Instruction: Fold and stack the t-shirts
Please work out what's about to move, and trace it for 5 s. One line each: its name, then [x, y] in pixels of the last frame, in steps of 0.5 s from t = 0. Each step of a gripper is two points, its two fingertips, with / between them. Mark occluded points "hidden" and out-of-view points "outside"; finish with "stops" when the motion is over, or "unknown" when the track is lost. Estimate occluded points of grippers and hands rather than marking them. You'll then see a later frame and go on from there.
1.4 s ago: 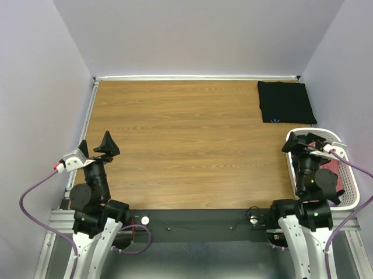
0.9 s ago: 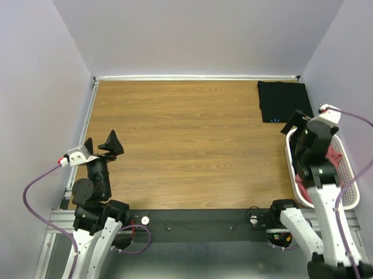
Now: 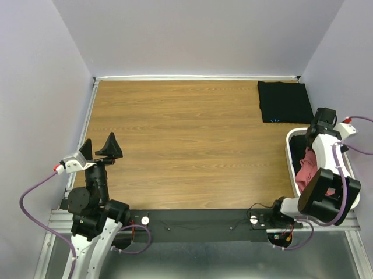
red t-shirt: [319, 171] [318, 158] [318, 145] [292, 126] [223, 133] [179, 155] [177, 158] [177, 158] [179, 155] [200, 140] [189, 141]
robot's left gripper: [90, 138]/[111, 132] [91, 137]/[112, 131] [93, 136]/[114, 131] [95, 135]/[116, 130] [97, 134]/[119, 129] [120, 130]/[140, 129] [163, 140]/[179, 144] [165, 154]/[176, 155] [170, 159]/[180, 160] [170, 128]/[182, 127] [129, 140]/[143, 133]
robot's right gripper: [314, 145]/[326, 160] [324, 155]/[324, 155] [333, 126]/[333, 126] [307, 102]/[307, 102] [228, 97]/[228, 97] [212, 124]/[224, 125] [209, 154]/[220, 154] [200, 153]/[209, 154] [204, 146]/[204, 146] [197, 90]/[197, 90] [158, 153]/[168, 144]

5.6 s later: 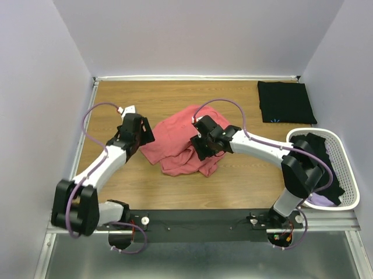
red t-shirt: [188, 141] [188, 141] [188, 141] [187, 141] [187, 137] [187, 128] [186, 124] [187, 124] [188, 122] [192, 126] [189, 127]
robot's left gripper: [135, 139]/[150, 135] [133, 135]/[146, 134] [135, 134]/[146, 134] [142, 133]/[146, 133] [140, 133]/[140, 133] [129, 118]/[129, 118] [130, 116]/[130, 116] [129, 116]/[129, 116] [121, 114]/[121, 114] [103, 121]/[103, 121] [105, 122]/[105, 122]
robot's right gripper: [199, 157]/[210, 151] [197, 156]/[207, 151] [197, 157]/[207, 153] [197, 159]/[207, 155] [201, 163]/[211, 160] [219, 121]/[229, 121] [207, 155]/[216, 154] [216, 156]/[223, 156] [239, 142]/[239, 142] [249, 122]/[250, 122] [223, 144]/[233, 141]

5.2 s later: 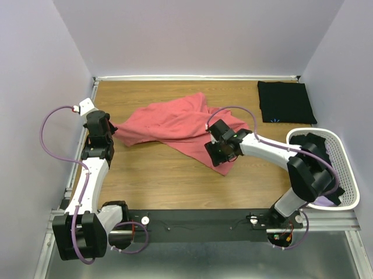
red t-shirt: [188, 127] [188, 127] [185, 126] [173, 120] [141, 110] [150, 136] [173, 136] [194, 137] stops
robot's left gripper: [105, 122]/[105, 122] [105, 122]/[105, 122] [105, 122]/[105, 122] [95, 97]/[95, 97] [17, 78]/[17, 78] outside [108, 69]/[108, 69] [130, 88]/[130, 88] [131, 86]/[131, 86] [129, 85]/[129, 85] [130, 96]/[130, 96]
robot's right gripper: [214, 164]/[224, 160] [213, 172]/[221, 167] [217, 170]/[217, 170] [225, 134]/[225, 134] [269, 78]/[269, 78] [274, 77]/[274, 77] [258, 94]/[258, 94] [251, 105]/[251, 105] [253, 93]/[253, 93] [254, 97]/[254, 97] [255, 102]/[255, 102]

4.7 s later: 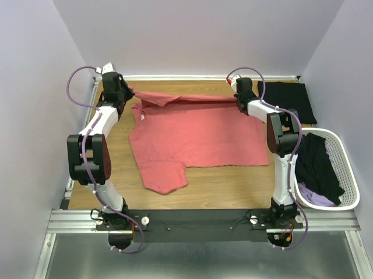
red t-shirt: [194, 137] [194, 138] [194, 139] [194, 139] [194, 139] [194, 141] [194, 154] [194, 161] stops
robot's left gripper: [130, 90]/[130, 90] [130, 96]/[130, 96] [133, 108]/[133, 108] [125, 118]/[137, 111] [127, 129]/[140, 123] [118, 130]/[132, 124] [120, 136]/[134, 131] [115, 136]/[129, 130] stops
robot's right gripper: [254, 99]/[254, 99] [256, 101]/[256, 101] [258, 111]/[258, 111] [250, 113]/[256, 109] [195, 137]/[201, 133] [176, 167]/[180, 162] [178, 182]/[182, 176] [158, 157]/[160, 154] [156, 156]/[157, 153] [157, 154]/[157, 154] [158, 149]/[158, 149]

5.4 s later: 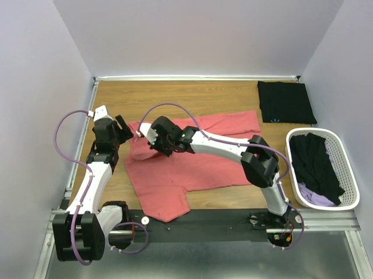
robot's right gripper: [159, 152]/[159, 152] [168, 159]/[168, 159] [170, 160]/[170, 160] [172, 165]/[173, 159] [149, 173]/[150, 170] [149, 173]/[150, 169] [150, 168]/[151, 163] [152, 162]/[154, 157] [156, 158]/[157, 153] [159, 150]/[160, 148] [164, 151]/[165, 148]

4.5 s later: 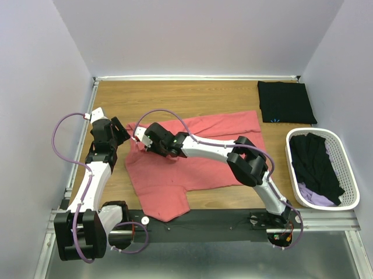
robot's right gripper: [159, 150]/[160, 148] [163, 152]/[164, 149] [164, 146]/[166, 142] [157, 139]/[160, 135] [151, 148]/[153, 144] [150, 149]/[153, 144] [157, 140]/[160, 137] [156, 141]/[159, 137] [157, 143]/[159, 142] [156, 143]/[156, 143] [153, 147]/[153, 147]

